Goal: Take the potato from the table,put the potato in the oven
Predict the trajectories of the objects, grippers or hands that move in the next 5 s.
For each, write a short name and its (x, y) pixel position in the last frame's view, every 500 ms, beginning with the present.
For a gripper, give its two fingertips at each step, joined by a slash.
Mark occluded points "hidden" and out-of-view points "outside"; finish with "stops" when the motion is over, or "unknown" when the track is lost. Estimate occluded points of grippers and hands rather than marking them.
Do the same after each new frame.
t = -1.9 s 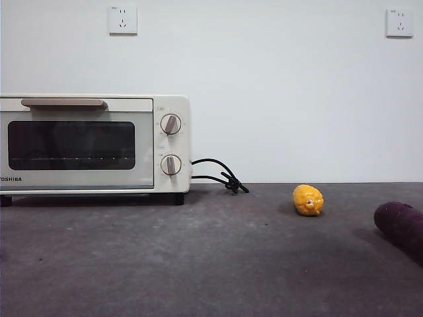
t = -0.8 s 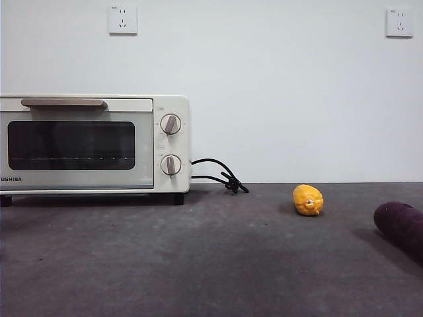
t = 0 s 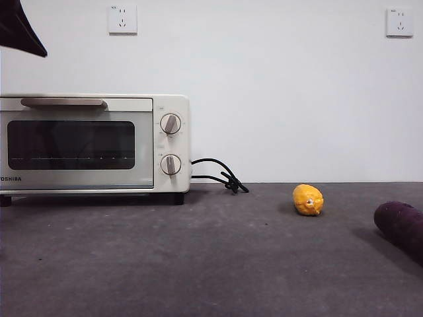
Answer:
toaster oven door: (75, 143) (75, 143) (75, 143) (75, 143) (75, 143) (75, 143) (74, 144) (73, 145) (70, 151) (67, 166) (65, 174)
black robot gripper: (45, 57)/(47, 55) (40, 90)/(42, 88) (43, 91)/(45, 89) (41, 99)/(44, 97) (43, 100)/(45, 98) (41, 101)/(44, 99) (39, 103)/(42, 101) (48, 106)/(51, 104) (45, 121)/(48, 120) (26, 163)/(29, 161) (14, 184)/(18, 183)

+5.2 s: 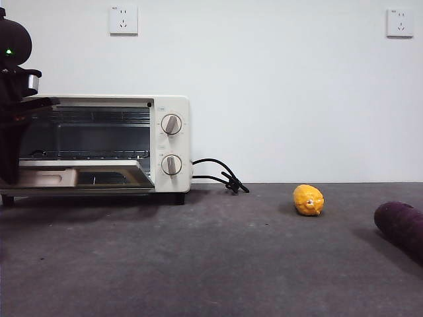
toaster oven door: (65, 174) (63, 193) stops
black robot gripper: (13, 184)/(17, 183) (6, 184)/(10, 183) (7, 175)/(11, 174) (12, 108)/(16, 107) outside outside outside (0, 144)/(10, 158) (0, 208)/(0, 224) (0, 226)/(0, 239) (0, 192)/(9, 205)

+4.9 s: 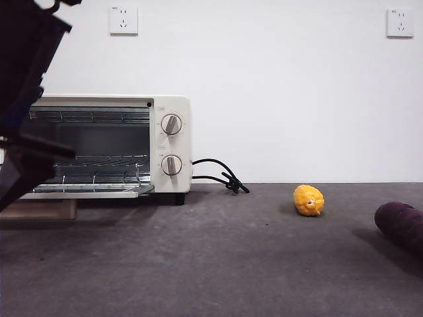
brown potato: hidden (18, 150) (64, 106) (87, 119) (98, 139) (104, 138) (104, 141) (106, 146) (102, 146) stops
black robot gripper: (0, 203)/(0, 215) (1, 150)/(44, 163) (38, 110)/(87, 121) (65, 125)/(109, 133) (77, 145)/(117, 151) (84, 145)/(122, 149) (82, 148)/(125, 151) (74, 150)/(133, 153) (70, 109)/(122, 112) (82, 47)/(104, 50) outside

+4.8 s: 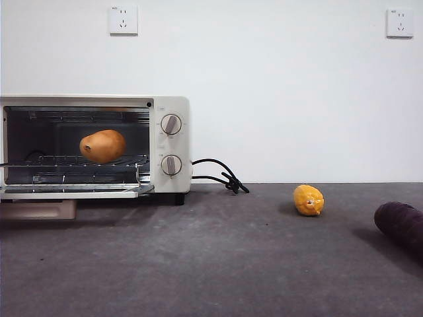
toaster oven door: (63, 192) (63, 192) (63, 192) (63, 192) (63, 191) (65, 176) (67, 162) (71, 147) (75, 143) stops
brown potato: (102, 146) (102, 146) (102, 146) (102, 146) (102, 146) (104, 141) (107, 137) (111, 137) (114, 142) stops
black robot gripper: outside outside outside outside outside outside outside outside (12, 126)/(14, 124) (49, 92)/(52, 89) outside

